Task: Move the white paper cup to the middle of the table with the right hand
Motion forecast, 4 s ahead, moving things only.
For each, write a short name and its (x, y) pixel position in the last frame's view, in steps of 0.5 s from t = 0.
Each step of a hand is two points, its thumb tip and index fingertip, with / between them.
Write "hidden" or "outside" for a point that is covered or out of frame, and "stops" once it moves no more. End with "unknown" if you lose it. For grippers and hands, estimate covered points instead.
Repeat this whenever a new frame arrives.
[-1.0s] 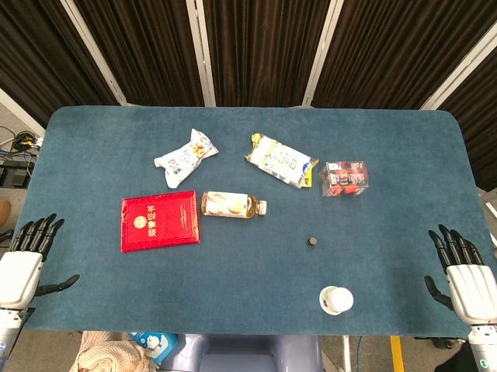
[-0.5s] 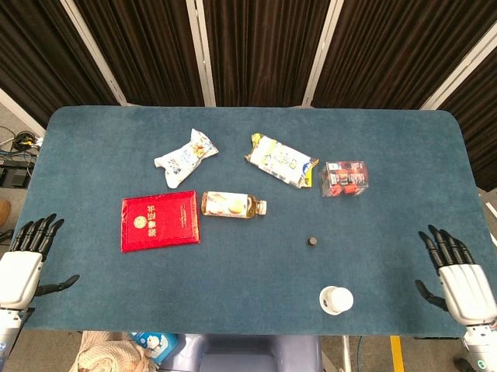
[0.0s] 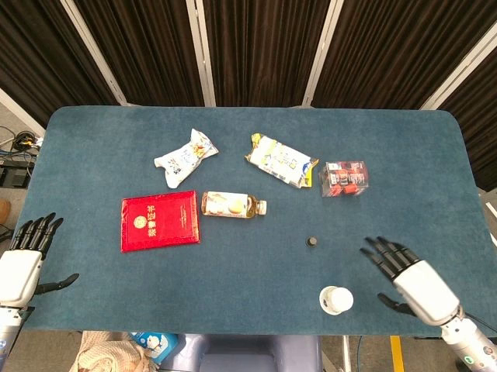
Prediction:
white paper cup: (336, 300) (336, 300) (336, 300) (342, 304) (334, 283) (320, 254) (316, 240) stops
right robot hand: (379, 295)/(361, 250) (361, 324)/(328, 286) (354, 327)/(320, 291) (347, 321)/(331, 299) (337, 298)/(326, 281) (322, 269)/(312, 252) (317, 256)/(306, 237) (335, 256)/(317, 218) (361, 259)/(346, 219)

